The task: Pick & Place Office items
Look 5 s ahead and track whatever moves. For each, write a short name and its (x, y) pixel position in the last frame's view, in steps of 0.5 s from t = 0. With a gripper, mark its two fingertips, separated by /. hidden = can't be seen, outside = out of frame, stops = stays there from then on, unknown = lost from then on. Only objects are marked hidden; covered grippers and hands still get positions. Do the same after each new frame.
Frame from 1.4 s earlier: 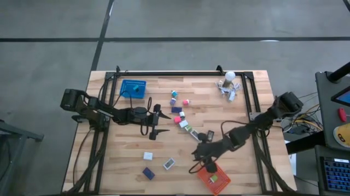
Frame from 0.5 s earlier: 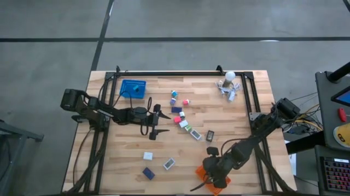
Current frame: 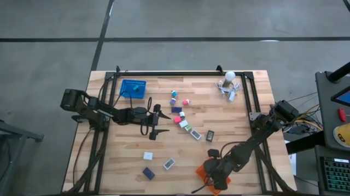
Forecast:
robot's left gripper: (171, 119)/(170, 131) (171, 119)/(170, 131) (171, 119)/(170, 131) (171, 119)/(170, 131) (172, 119)/(170, 130) (172, 117)/(171, 129) (173, 113)/(173, 124) (173, 110)/(173, 122) (174, 108)/(175, 120) (184, 107)/(184, 118) (186, 118)/(183, 129)
robot's right gripper: (208, 176)/(207, 171) (209, 175)/(208, 171) (208, 181)/(207, 173) (206, 180)/(204, 172) (194, 170)/(193, 161) (188, 155)/(188, 146) (191, 142)/(191, 133) (203, 131)/(203, 122) (205, 124)/(206, 116) (204, 115)/(205, 107) (205, 115)/(205, 107)

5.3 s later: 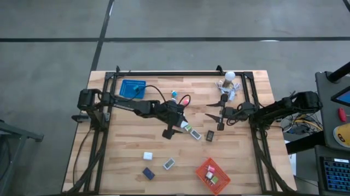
grey-framed ink pad: (196, 134) (196, 134) (196, 134) (196, 134) (196, 134) (194, 133) (191, 131) (187, 124) (175, 112) (164, 103) (154, 97)
robot's left gripper: (188, 122)/(183, 133) (195, 133)/(188, 142) (200, 133)/(193, 141) (199, 131)/(193, 139) (197, 133)/(194, 138) (196, 134)/(194, 138) (194, 131)/(192, 135) (190, 122)/(189, 127) (176, 110)/(177, 115) (159, 98)/(160, 103) (152, 92)/(154, 97)
robot's right gripper: (205, 113)/(206, 106) (205, 108)/(207, 101) (208, 103)/(211, 96) (213, 102)/(216, 95) (213, 103)/(216, 96) (213, 103)/(216, 96) (213, 104)/(215, 97) (213, 105)/(215, 98) (213, 113)/(213, 105) (213, 117)/(213, 109) (213, 118)/(213, 110)

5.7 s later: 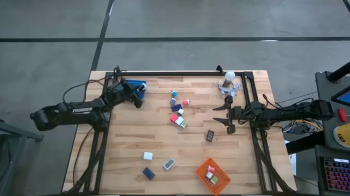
grey-framed ink pad: (142, 88) (136, 87) (133, 87) hidden hidden hidden hidden hidden hidden hidden (131, 91)
robot's left gripper: (142, 86)/(144, 90) (135, 86)/(138, 89) (133, 87)/(136, 89) (132, 89)/(135, 91) (134, 88)/(138, 91) (134, 89)/(139, 93) (136, 84)/(140, 88) (151, 84)/(154, 90) (164, 92)/(165, 99) (163, 99)/(163, 106) (160, 99)/(160, 107)
robot's right gripper: (213, 118)/(212, 110) (213, 118)/(212, 110) (213, 118)/(212, 110) (213, 117)/(212, 110) (213, 117)/(212, 109) (212, 117)/(212, 109) (212, 116)/(212, 109) (212, 117)/(212, 109) (204, 114)/(205, 106) (195, 115)/(194, 107) (189, 109)/(187, 100)

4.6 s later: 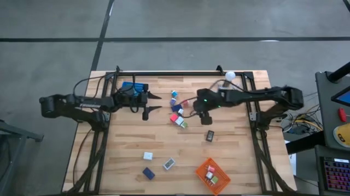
small pink and white stamp: (186, 102) (186, 102) (186, 102) (186, 102) (186, 102) (186, 103) (186, 103) (184, 101) (183, 100) (182, 113) (192, 131)
robot's right gripper: (194, 114)/(193, 106) (189, 108)/(187, 99) (187, 109)/(185, 100) (187, 109)/(185, 101) (186, 109)/(185, 101) (187, 110)/(186, 102) (187, 108)/(187, 103) (187, 108)/(186, 105) (181, 104)/(180, 100) (179, 111)/(177, 107) (189, 135)/(187, 131)

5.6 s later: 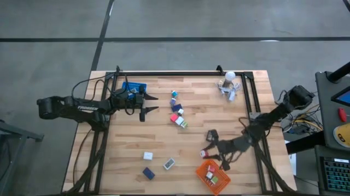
small pink and white stamp: (204, 154) (207, 163) (210, 173) (210, 176) hidden hidden hidden hidden (213, 175) stops
robot's left gripper: (159, 99)/(159, 107) (159, 99)/(159, 107) (159, 99)/(159, 107) (159, 99)/(159, 107) (159, 99)/(159, 107) (159, 99)/(159, 107) (159, 99)/(159, 107) (159, 100)/(159, 107) (160, 112)/(160, 120) (166, 111)/(167, 118) (173, 117)/(175, 123)
robot's right gripper: (203, 158)/(202, 153) (208, 173)/(207, 168) (212, 180)/(211, 175) (213, 177)/(212, 172) (212, 179)/(211, 170) (212, 180)/(211, 169) (210, 175)/(209, 164) (202, 158)/(201, 147) (198, 150)/(196, 140) (198, 142)/(198, 132) (201, 140)/(202, 130)

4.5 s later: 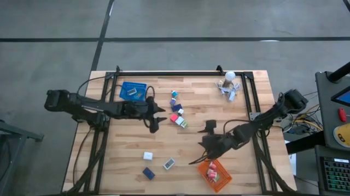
bright pink block: (174, 118) (174, 118) (174, 118) hidden hidden (174, 117) (174, 117) (171, 115) (165, 111) (158, 109) (159, 113)
robot's left gripper: (166, 111)/(167, 118) (173, 117)/(175, 123) (173, 114)/(176, 120) (173, 114)/(176, 120) (172, 116)/(175, 122) (173, 116)/(175, 120) (173, 116)/(174, 121) (171, 115)/(172, 120) (165, 109)/(166, 114) (159, 107)/(160, 112) (161, 113)/(160, 118)
robot's right gripper: (198, 142)/(198, 132) (201, 140)/(202, 130) (203, 140)/(203, 130) (203, 140)/(203, 130) (203, 139)/(203, 130) (203, 139)/(203, 130) (203, 139)/(203, 130) (203, 139)/(203, 130) (200, 140)/(200, 131) (198, 137)/(199, 128) (200, 129)/(200, 120)

